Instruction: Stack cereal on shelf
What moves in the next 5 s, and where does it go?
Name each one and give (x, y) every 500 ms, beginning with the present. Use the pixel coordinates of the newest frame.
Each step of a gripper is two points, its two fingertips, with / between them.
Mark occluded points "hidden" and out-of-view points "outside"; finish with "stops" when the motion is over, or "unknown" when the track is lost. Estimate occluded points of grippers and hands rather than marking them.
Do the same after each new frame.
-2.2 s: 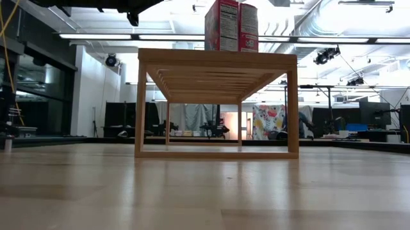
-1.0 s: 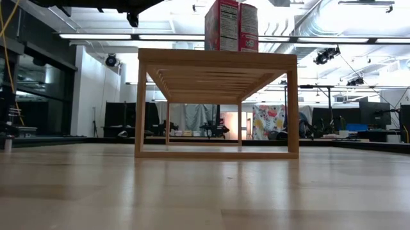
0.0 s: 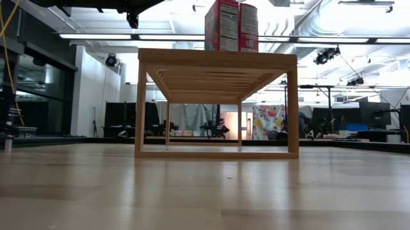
yellow cereal box: hidden hidden hidden hidden hidden hidden hidden hidden (214, 3) (211, 21) (212, 35)
robot's left gripper: outside outside outside outside outside outside outside outside (162, 2)/(162, 2) (162, 3)/(162, 3) (173, 27)/(173, 27)
robot's right gripper: outside outside outside outside outside outside outside outside outside (220, 13)/(222, 13) (222, 28)/(224, 28)

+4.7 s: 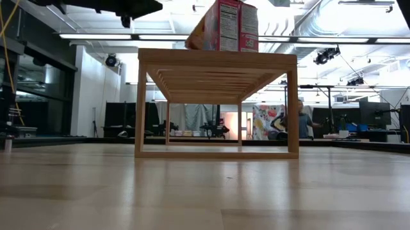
yellow cereal box: (211, 31) (212, 38) (212, 39) (220, 40) (221, 40) (221, 40) (221, 40) hidden hidden hidden hidden
robot's left gripper: (163, 7)/(163, 7) (180, 29)/(180, 29) (188, 44)/(188, 44) (189, 53)/(189, 53) (187, 52)/(187, 52) (187, 44)/(187, 44) (206, 61)/(206, 61) (205, 66)/(205, 66) (203, 67)/(203, 67) (198, 71)/(198, 71) (184, 35)/(184, 35)
robot's right gripper: (219, 22)/(222, 21) (221, 30)/(223, 31) (220, 30)/(222, 32) (214, 27)/(218, 30) (209, 12)/(212, 15) (245, 14)/(245, 15) (254, 8)/(254, 8) (253, 7)/(253, 7) (270, 41)/(270, 41) (270, 67)/(270, 67) (277, 34)/(277, 34)

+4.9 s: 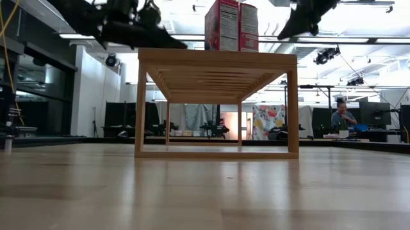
robot's left gripper: (188, 47)/(188, 47) outside (164, 16)/(164, 16) (163, 35)/(163, 35) (158, 27)/(158, 27) (157, 19)/(157, 19) (160, 3)/(160, 3) outside outside stops
robot's right gripper: (277, 42)/(277, 42) (278, 31)/(278, 31) (283, 30)/(285, 35) (338, 15)/(352, 26) outside outside outside outside outside outside outside

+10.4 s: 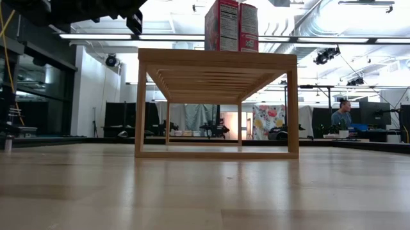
blue cereal box: hidden hidden hidden hidden hidden (388, 48) (299, 25) (211, 2) (216, 28) (220, 40) hidden
robot's left gripper: outside outside outside outside outside outside outside (149, 7)/(149, 7) (149, 11)/(149, 11) (150, 15)/(150, 15) (149, 17)/(149, 17)
robot's right gripper: outside outside outside outside outside outside outside outside (206, 33)/(213, 35) (211, 44)/(217, 46) (208, 54)/(214, 56)

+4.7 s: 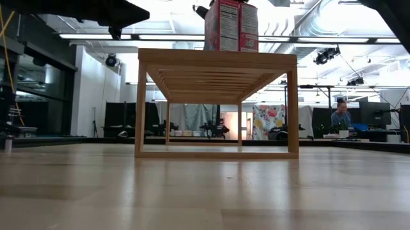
robot's left gripper: (150, 16)/(150, 16) (149, 19)/(149, 18) (149, 19)/(149, 18) (149, 19)/(149, 18) (152, 29)/(152, 29) (191, 46)/(191, 46) (195, 60)/(195, 60) (195, 56)/(195, 56) (200, 64)/(200, 64) (202, 65)/(202, 65) (203, 69)/(203, 69)
robot's right gripper: (210, 46)/(216, 49) (208, 58)/(214, 60) (205, 56)/(216, 60) (201, 52)/(213, 56) (204, 28)/(214, 31) (248, 41)/(249, 40) (259, 44)/(259, 44) (258, 51)/(258, 51) (251, 74)/(251, 74) (249, 72)/(249, 72) (245, 64)/(245, 64)

